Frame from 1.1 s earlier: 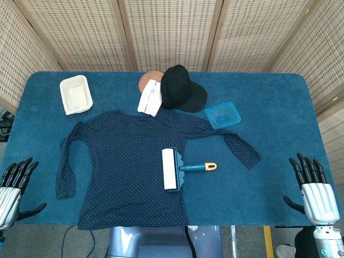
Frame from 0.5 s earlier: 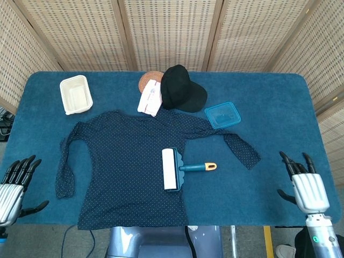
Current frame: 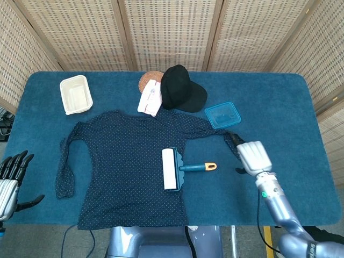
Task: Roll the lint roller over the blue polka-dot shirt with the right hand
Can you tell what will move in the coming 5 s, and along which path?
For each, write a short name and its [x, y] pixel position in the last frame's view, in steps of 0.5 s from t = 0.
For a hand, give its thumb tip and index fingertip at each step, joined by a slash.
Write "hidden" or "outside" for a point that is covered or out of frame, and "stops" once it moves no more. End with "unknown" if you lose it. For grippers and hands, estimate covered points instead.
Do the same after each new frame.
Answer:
teal lint roller with white roll: [180, 169] [180, 169] [180, 169] [180, 169] [178, 168] [174, 164] [166, 158] [152, 170] [153, 173] [184, 154] [168, 165]
right robot hand: [236, 169]/[227, 133] [198, 171]/[193, 146] [195, 171]/[191, 153] [194, 171]/[191, 158] [193, 170]/[190, 160] [187, 166]/[184, 156] [175, 157]/[171, 149] [159, 168]/[154, 160] [159, 170]/[153, 161] [188, 152]/[183, 144] [173, 163]/[167, 154]

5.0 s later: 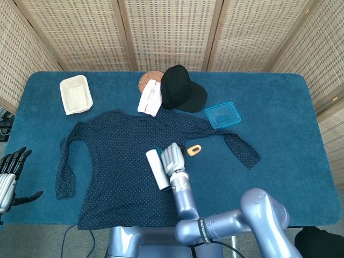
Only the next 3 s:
teal lint roller with white roll: [167, 166] [147, 179] [148, 181] [176, 162] [184, 160] stops
right robot hand: [171, 163]/[166, 155] [152, 177]/[146, 168] [152, 178]/[146, 170] [181, 159]/[175, 151] [190, 156]/[184, 147] [201, 152]/[194, 119] [248, 169]/[241, 132]

